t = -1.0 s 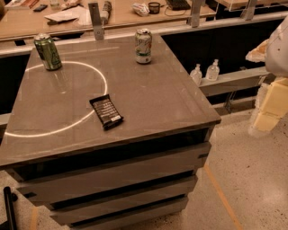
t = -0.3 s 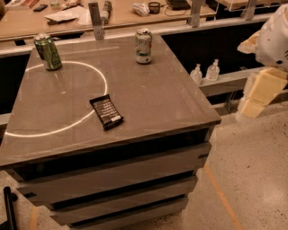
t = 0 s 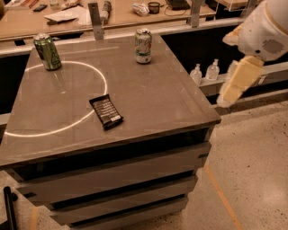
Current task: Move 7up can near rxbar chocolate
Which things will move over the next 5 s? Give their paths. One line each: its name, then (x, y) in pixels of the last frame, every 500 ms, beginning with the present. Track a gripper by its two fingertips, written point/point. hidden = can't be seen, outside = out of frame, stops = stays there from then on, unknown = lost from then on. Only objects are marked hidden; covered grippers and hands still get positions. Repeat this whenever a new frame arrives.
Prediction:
robot gripper with yellow fingers: (222, 105)/(220, 102) (198, 86)/(196, 82) (180, 70)/(180, 66) (178, 68)/(177, 64) (163, 54)/(163, 51) (146, 42)/(147, 38) (138, 41)/(139, 36) (133, 45)/(136, 36) (130, 47)/(135, 35) (133, 44)/(137, 33) (136, 40)/(140, 31)

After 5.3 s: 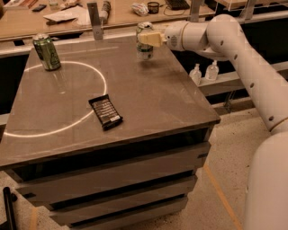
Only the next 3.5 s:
white and green 7up can: (145, 41) (141, 36) (138, 35) (135, 42) (130, 58) (125, 75) (120, 80) (116, 81)
robot gripper with yellow fingers: (138, 38)/(141, 30) (134, 33)/(138, 24) (131, 33)/(135, 23) (129, 40)/(132, 29) (124, 56)/(127, 45) (119, 73)/(122, 60) (116, 79)/(118, 65) (112, 79)/(115, 66)

